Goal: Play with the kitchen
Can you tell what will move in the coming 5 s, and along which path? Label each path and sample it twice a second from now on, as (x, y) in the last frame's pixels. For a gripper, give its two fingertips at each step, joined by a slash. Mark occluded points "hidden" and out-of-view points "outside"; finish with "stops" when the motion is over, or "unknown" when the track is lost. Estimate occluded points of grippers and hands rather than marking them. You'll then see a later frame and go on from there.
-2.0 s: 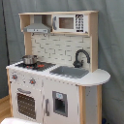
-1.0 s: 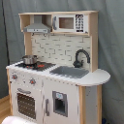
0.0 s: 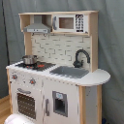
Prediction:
white robot gripper: outside outside outside (12, 79)/(19, 88) (19, 79)/(27, 89) (23, 80)/(30, 90) (26, 79)/(33, 89) (27, 78)/(34, 88) (27, 76)/(35, 86) (28, 77)/(35, 87) (29, 77)/(36, 88)

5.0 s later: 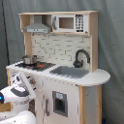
white robot gripper: (29, 77)/(36, 88) (31, 77)/(35, 86) (31, 78)/(35, 85) (31, 79)/(35, 84) (31, 79)/(35, 84) (30, 80)/(35, 84) (30, 80)/(35, 83) (30, 81)/(35, 83) (30, 81)/(35, 82) (30, 82)/(35, 82) (29, 82)/(36, 81)

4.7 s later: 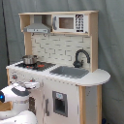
white robot gripper: (30, 82)/(35, 81) (29, 82)/(36, 81) (28, 81)/(36, 81) (26, 80)/(35, 83) (23, 81)/(33, 84) (19, 81)/(29, 85) (16, 81)/(25, 86) (14, 80)/(23, 86) (14, 80)/(23, 88) (14, 81)/(22, 89) (14, 81)/(21, 91)

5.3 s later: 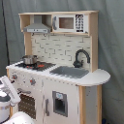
white robot gripper: (14, 81)/(21, 92) (14, 82)/(20, 95) (14, 84)/(20, 97) (16, 85)/(20, 99) (19, 87)/(21, 101) (22, 89)/(23, 104) (27, 91)/(26, 105) (27, 89)/(27, 102) (28, 89)/(27, 100) (28, 91)/(27, 98) (27, 93)/(27, 95)

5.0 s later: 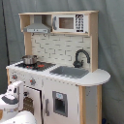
white oven door with window and grey handle: (26, 106) (24, 107) (22, 108) (20, 109) (18, 109) (16, 109) (15, 109) (13, 109) stops
white robot gripper: (27, 93)/(27, 95) (25, 94)/(24, 96) (21, 94)/(21, 97) (18, 95)/(18, 97) (16, 96)/(16, 98) (14, 97)/(14, 99) (12, 97)/(12, 99) (10, 96)/(9, 102) (8, 94)/(8, 103) (5, 93)/(7, 104) (3, 91)/(5, 105)

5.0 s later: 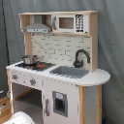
white robot gripper: (3, 91)/(5, 105) outside outside outside outside outside outside (0, 58)/(2, 73) (3, 58)/(4, 72) (7, 58)/(7, 71) (13, 60)/(10, 73)

